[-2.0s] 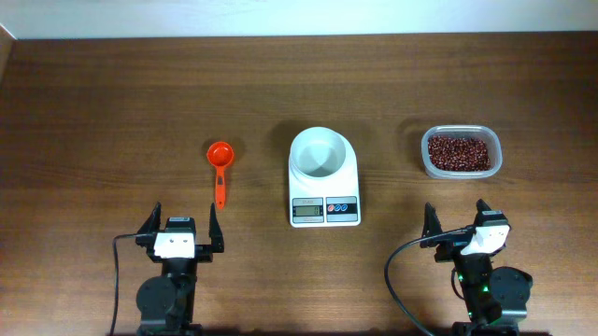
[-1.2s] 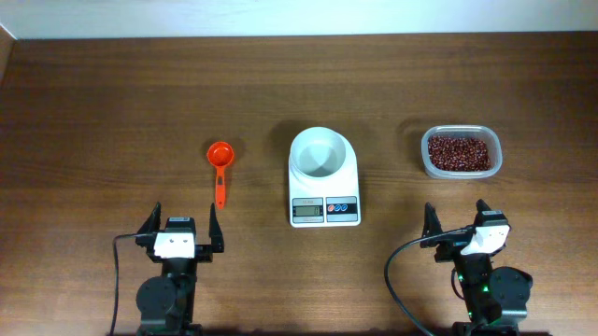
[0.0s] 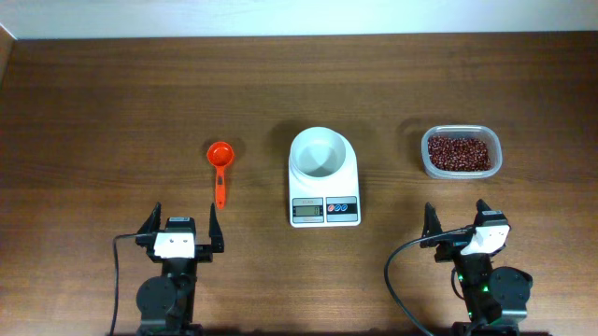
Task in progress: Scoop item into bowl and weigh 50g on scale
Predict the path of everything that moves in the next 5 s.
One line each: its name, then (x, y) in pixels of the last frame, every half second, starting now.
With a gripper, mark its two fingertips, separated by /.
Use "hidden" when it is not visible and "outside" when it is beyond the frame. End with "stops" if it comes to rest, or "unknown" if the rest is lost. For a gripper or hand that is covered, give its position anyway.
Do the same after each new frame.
robot's left gripper: (161, 204)/(212, 205) (161, 204)/(212, 205) (161, 204)/(212, 205) (161, 204)/(212, 205) (161, 204)/(212, 205) (159, 197)/(212, 199) (160, 152)/(218, 166) (198, 166)/(241, 165) (200, 165)/(241, 160) (208, 173)/(239, 170) (193, 183)/(235, 176)

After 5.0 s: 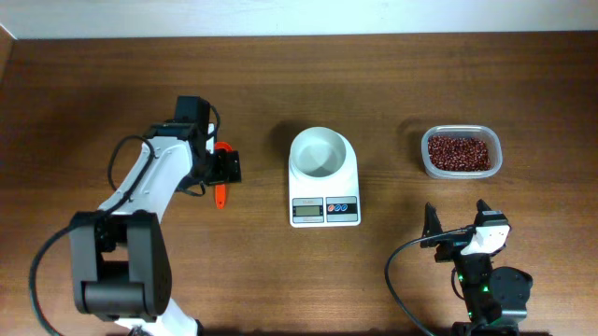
robot's left gripper: (193, 183)/(235, 176) (194, 183)/(236, 177) (194, 183)/(236, 177) (194, 183)/(236, 177) (194, 183)/(236, 177) (194, 183)/(236, 177) (194, 183)/(236, 177) (194, 183)/(236, 176) (194, 183)/(236, 177) (213, 153)/(213, 153) (204, 187)/(244, 179)

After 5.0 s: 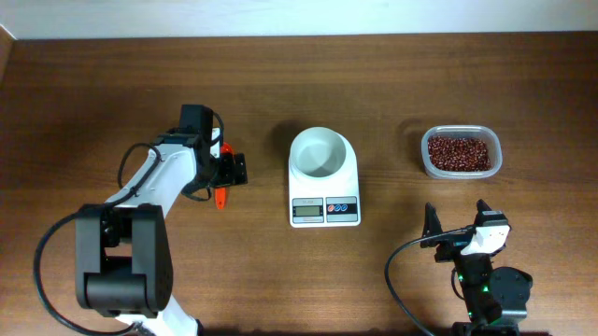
orange measuring scoop: (221, 167) (221, 168) (220, 169) (221, 170) (224, 170) (220, 171) (236, 146) (258, 149) (266, 150) (276, 155) (276, 154)
robot's left gripper: (204, 187)/(244, 179) (220, 178)/(228, 176) (220, 177)/(230, 176) (212, 179)/(238, 174) (220, 180)/(233, 177) (217, 179)/(224, 177) (243, 153)/(246, 148) (264, 156)/(265, 150) (275, 160)/(276, 153) (283, 164)/(284, 157) (283, 164)/(283, 157)
robot's right gripper: (430, 205)/(478, 202) (430, 205)/(478, 202) (430, 205)/(478, 202) (430, 205)/(478, 202) (430, 205)/(478, 202) (430, 205)/(478, 202) (432, 205)/(481, 202) (423, 165)/(467, 161) (322, 175)/(347, 168) (276, 164)/(301, 160) (278, 162)/(283, 162)

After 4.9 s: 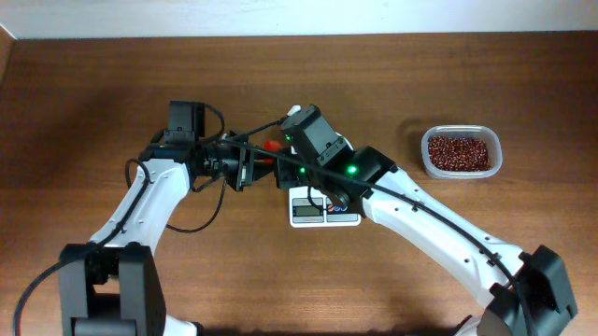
orange measuring scoop: (276, 154) (293, 150) (385, 137) (477, 146) (474, 146) stops
robot's left gripper: (283, 164)/(283, 157) (280, 168)/(284, 146) (246, 149)/(260, 129) (245, 149)/(269, 138) (243, 152)/(268, 140) (230, 150)/(268, 147) (301, 182)/(301, 182) (361, 202)/(361, 202) (341, 207)/(341, 207) (333, 200)/(333, 200) (335, 214)/(335, 214)
robot's right gripper: (276, 163)/(284, 162) (282, 161)/(282, 161) (414, 130)/(414, 130) (472, 143)/(473, 143) (461, 144)/(485, 146) (453, 134)/(498, 137) stops

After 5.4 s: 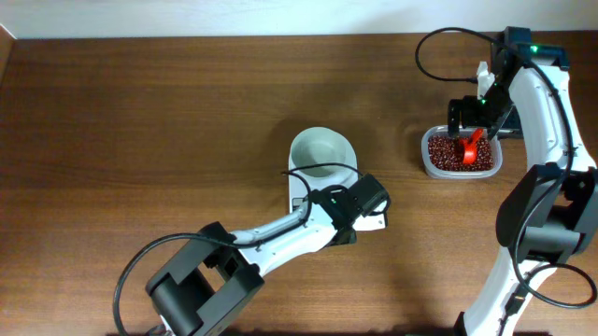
robot's left gripper: (337, 216)/(337, 216) (333, 209)/(333, 209) (333, 209)/(333, 209) (335, 205)/(335, 205) (283, 133)/(283, 133) (268, 170)/(268, 170) (330, 210)/(330, 210) (332, 207)/(332, 207) (334, 203)/(334, 203) (336, 203)/(336, 203) (331, 202)/(331, 202)

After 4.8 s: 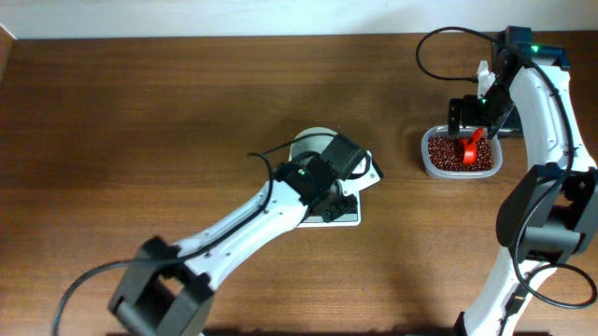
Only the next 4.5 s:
robot's left gripper: (340, 190)/(340, 190) (333, 212)/(333, 212) (334, 209)/(334, 209) (334, 208)/(334, 208) (353, 193)/(353, 193) (199, 101)/(199, 101) (197, 191)/(212, 187) (282, 198)/(320, 207) (316, 210)/(352, 236) (252, 189)/(296, 198)

